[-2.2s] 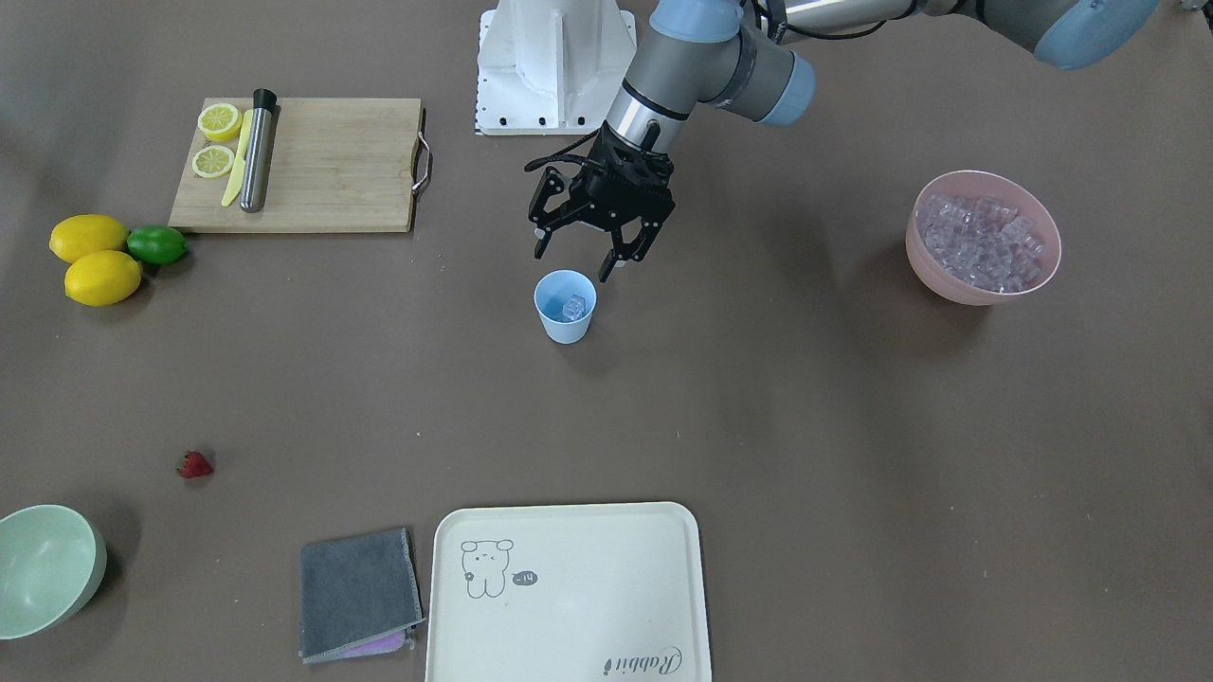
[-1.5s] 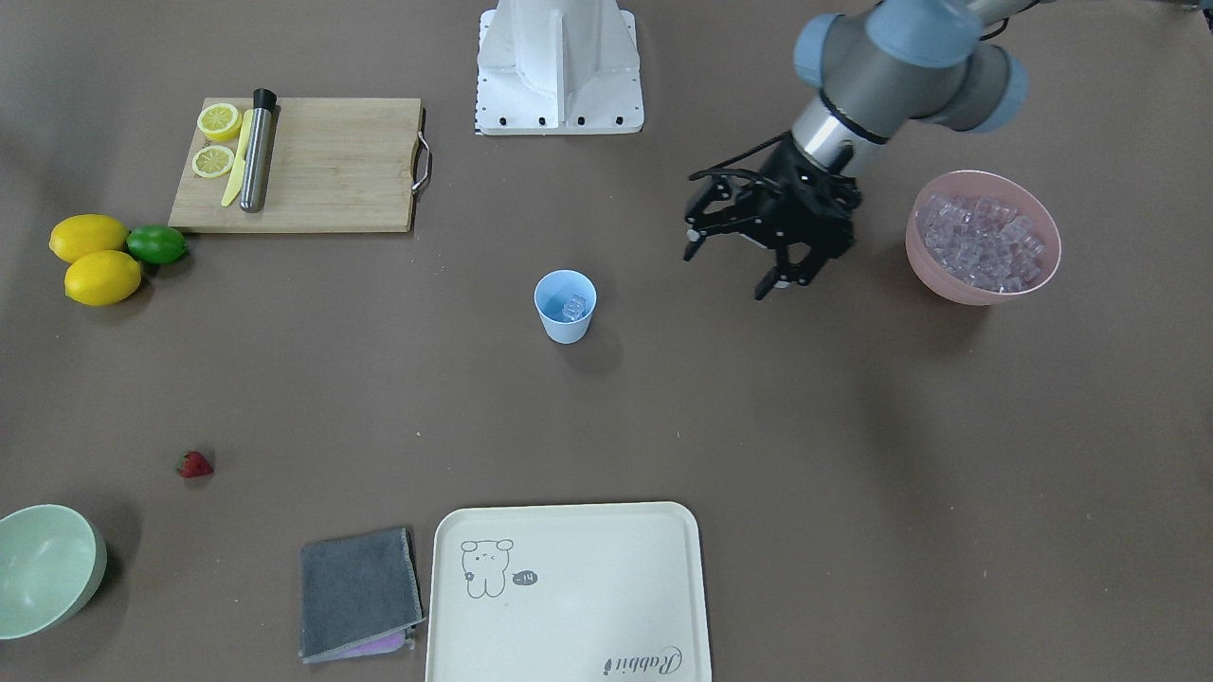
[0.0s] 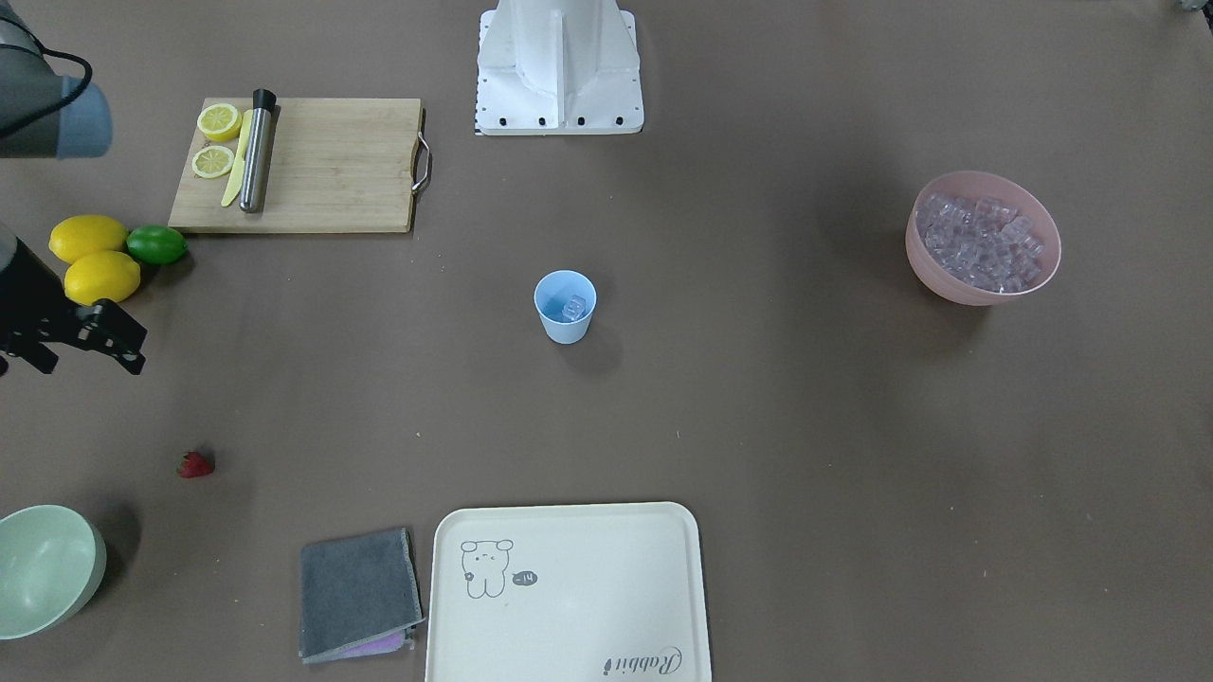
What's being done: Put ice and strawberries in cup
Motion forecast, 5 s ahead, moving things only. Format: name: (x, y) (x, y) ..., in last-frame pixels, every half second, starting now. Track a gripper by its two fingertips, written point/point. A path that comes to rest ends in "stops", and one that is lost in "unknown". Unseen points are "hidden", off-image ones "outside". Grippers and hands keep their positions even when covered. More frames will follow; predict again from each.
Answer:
red strawberry: (193, 464) (193, 464) (193, 464) (193, 464) (193, 464) (213, 456) (261, 436) (310, 415) (407, 361) (525, 293) (550, 285)
robot's right gripper: (141, 368)/(59, 368) (218, 433)/(140, 432) (230, 462)/(156, 462) (231, 460)/(163, 460) (226, 462)/(175, 463) (223, 464)/(179, 464) (228, 468)/(199, 468) (305, 439)/(276, 440) (478, 342)/(450, 342) (558, 288)/(531, 287) (571, 276)/(545, 275)

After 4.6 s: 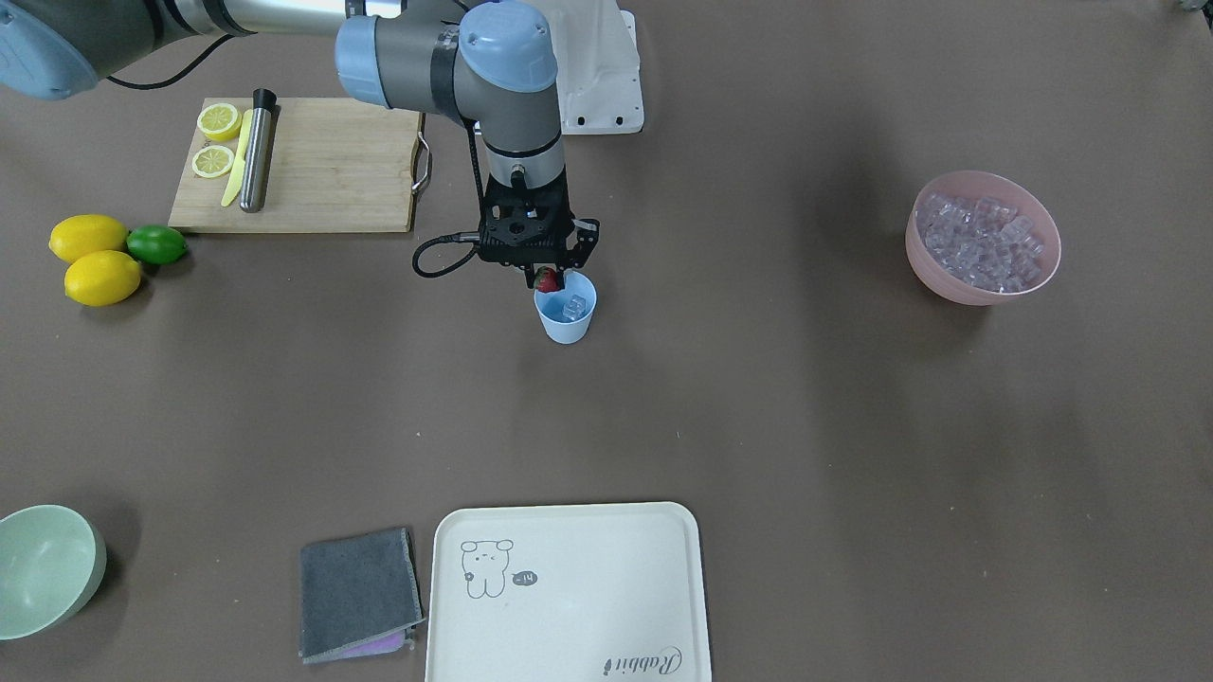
robot's left gripper: outside outside outside outside outside/(1211, 189) stops
robot's right gripper: (561, 284)/(535, 284) (574, 275)/(546, 274) (594, 275)/(529, 273) (564, 290)/(493, 284) (375, 335)/(297, 329) (106, 338)/(9, 350) outside outside stops

